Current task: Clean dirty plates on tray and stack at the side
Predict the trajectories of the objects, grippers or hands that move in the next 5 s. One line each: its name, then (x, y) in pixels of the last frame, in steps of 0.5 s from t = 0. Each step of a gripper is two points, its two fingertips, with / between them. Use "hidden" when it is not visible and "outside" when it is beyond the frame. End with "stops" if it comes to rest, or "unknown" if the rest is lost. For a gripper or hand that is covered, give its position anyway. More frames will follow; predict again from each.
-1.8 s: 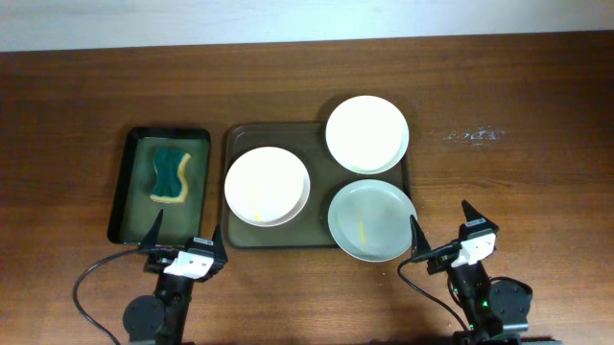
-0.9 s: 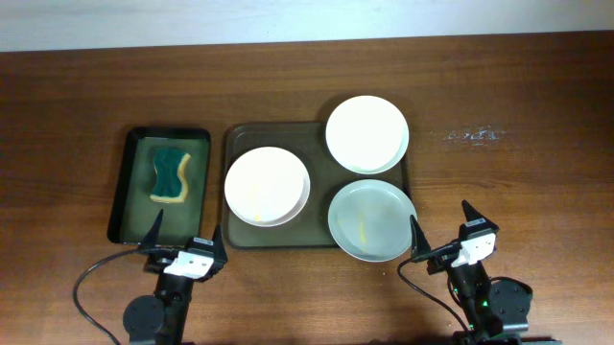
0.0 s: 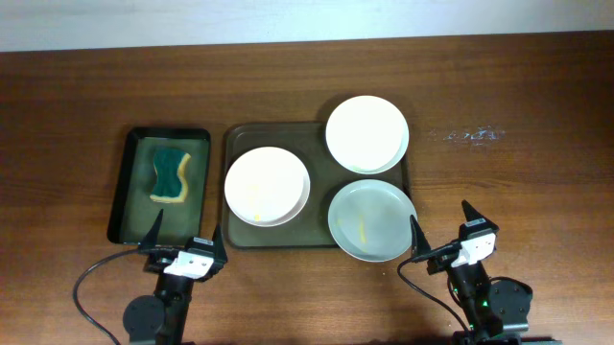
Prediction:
robot's left gripper: (164, 212)/(216, 225) (164, 212)/(216, 225) (164, 212)/(216, 225) (164, 212)/(216, 225) (171, 211)/(222, 226) (173, 207)/(224, 225) (170, 168)/(224, 197) (168, 143)/(218, 174) (178, 140)/(225, 171) (132, 112)/(181, 112) (122, 125)/(172, 118)
robot's right gripper: (413, 216)/(461, 203) (413, 216)/(461, 203) (413, 216)/(461, 203) (413, 216)/(461, 202) (413, 215)/(462, 201) (419, 211)/(471, 195) (431, 200)/(487, 183) (417, 162)/(468, 145) (379, 142)/(414, 134) (309, 158)/(344, 157) (311, 165)/(324, 166)

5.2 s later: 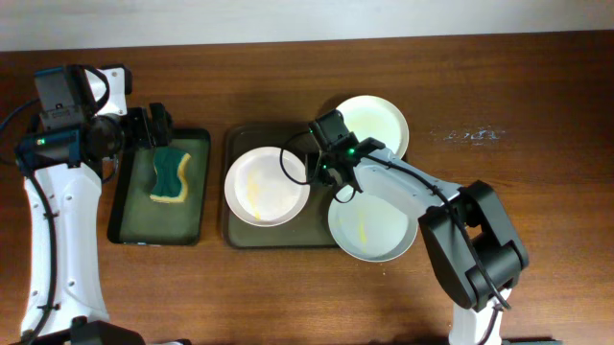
green and yellow sponge: (170, 174) (170, 174) (170, 174) (170, 174) (170, 174) (171, 174) (190, 159) (231, 151) (262, 180) (279, 188) (260, 174)
pale pink plate: (267, 186) (264, 188) (266, 190) (269, 190) (269, 190) (269, 190) (273, 187) (280, 184) (280, 185) (282, 189) (275, 182)
robot's left gripper: (119, 128)/(169, 121) (124, 134)/(173, 126) (132, 142)/(178, 133) (136, 163)/(177, 155) (156, 183)/(182, 179) (172, 180)/(175, 179) (177, 149)/(177, 149) (247, 144)/(247, 144) (266, 188)/(266, 188) (287, 190)/(287, 190) (262, 176)/(262, 176)
robot's right gripper: (311, 172)/(324, 172) (304, 173)/(321, 169) (303, 187)/(310, 186) (309, 188)/(309, 188) (309, 188)/(309, 188) (310, 188)/(310, 188) (310, 187)/(310, 187) (320, 182)/(320, 182) (321, 185)/(321, 185) (321, 187)/(322, 187) (315, 188)/(315, 188)

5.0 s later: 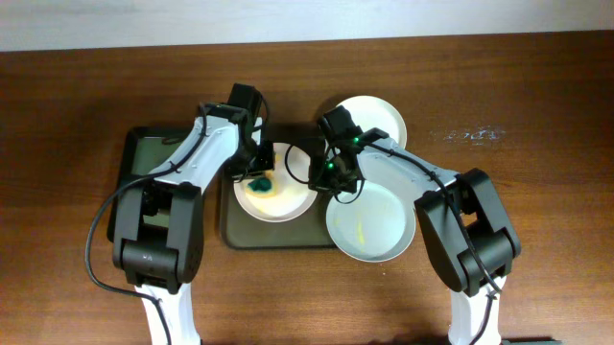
green and yellow sponge: (260, 174) (285, 187) (255, 180) (267, 188) (273, 176) (266, 168) (280, 170) (269, 178) (278, 177) (268, 179) (281, 187)
robot's left gripper: (262, 176)/(262, 176) (287, 187)/(287, 187) (252, 184)/(252, 184) (285, 203)/(285, 203) (261, 163)/(261, 163) (277, 187)/(277, 187) (276, 167)/(276, 167) (274, 200)/(274, 200) (292, 171)/(292, 171) (252, 183)/(252, 183) (294, 194)/(294, 194)

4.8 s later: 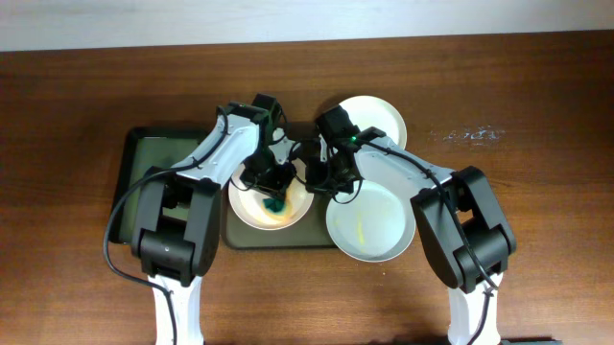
green and yellow sponge: (277, 195) (286, 174) (264, 159) (250, 148) (242, 143) (234, 139) (229, 135) stops
pale pink plate: (271, 191) (276, 174) (274, 181) (277, 192) (289, 169) (302, 147) (309, 121) (309, 112) (311, 170) (292, 182) (277, 193)
robot's left gripper: (284, 198)/(284, 198) (287, 174)/(287, 174) (240, 146)/(240, 146) (254, 147)/(254, 147) (247, 141)/(247, 141) (241, 139)/(241, 139) (232, 137)/(232, 137) stops
robot's right gripper: (310, 190)/(310, 190) (314, 183)/(314, 183) (312, 188)/(312, 188) (317, 191)/(317, 191) (347, 164)/(347, 164) (367, 144)/(367, 144) (345, 129)/(345, 129) (345, 126)/(345, 126) (348, 163)/(349, 163) (321, 186)/(324, 186) (314, 177)/(332, 170)

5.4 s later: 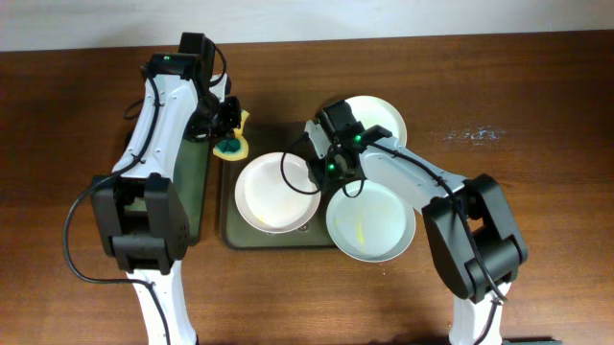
green and yellow sponge: (230, 135) (236, 136) (251, 157) (265, 176) (269, 151) (272, 118) (254, 130) stops
pale pink plate: (277, 193) (277, 180) (279, 174) (282, 174) (285, 170) (288, 165) (288, 183) (313, 149) (318, 137) (318, 131) (365, 143)
robot's left gripper: (233, 136)/(233, 136) (235, 136)/(235, 136) (262, 159)/(262, 159) (272, 180)/(272, 180) (287, 153)/(287, 153) (272, 117)/(272, 117) (257, 129)/(257, 129) stops
robot's right gripper: (312, 177)/(320, 174) (318, 178)/(318, 178) (321, 177)/(321, 177) (323, 177)/(323, 177) (328, 174)/(328, 174) (328, 176)/(328, 176) (329, 178)/(330, 178) (362, 149)/(363, 149) (364, 129)/(364, 129) (357, 133)/(357, 133) (401, 146)/(402, 146)

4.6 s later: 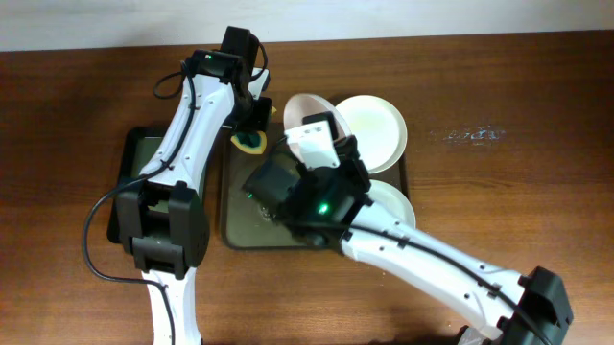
pale pink plate: (319, 130) (376, 147) (463, 166) (463, 171) (463, 177) stops
light blue plate: (370, 220) (370, 220) (370, 220) (370, 220) (370, 220) (370, 223) (369, 226) (357, 222) (303, 189) (290, 185) (289, 189)
robot's right gripper: (355, 139)/(355, 139) (426, 148)/(426, 148) (505, 185)/(505, 186) (485, 199)/(506, 214) (442, 200)/(464, 214) (410, 226)/(425, 229) (412, 228)/(421, 230) (403, 237)/(403, 237) (341, 196)/(341, 196) (320, 197)/(335, 201) (327, 183)/(339, 182)

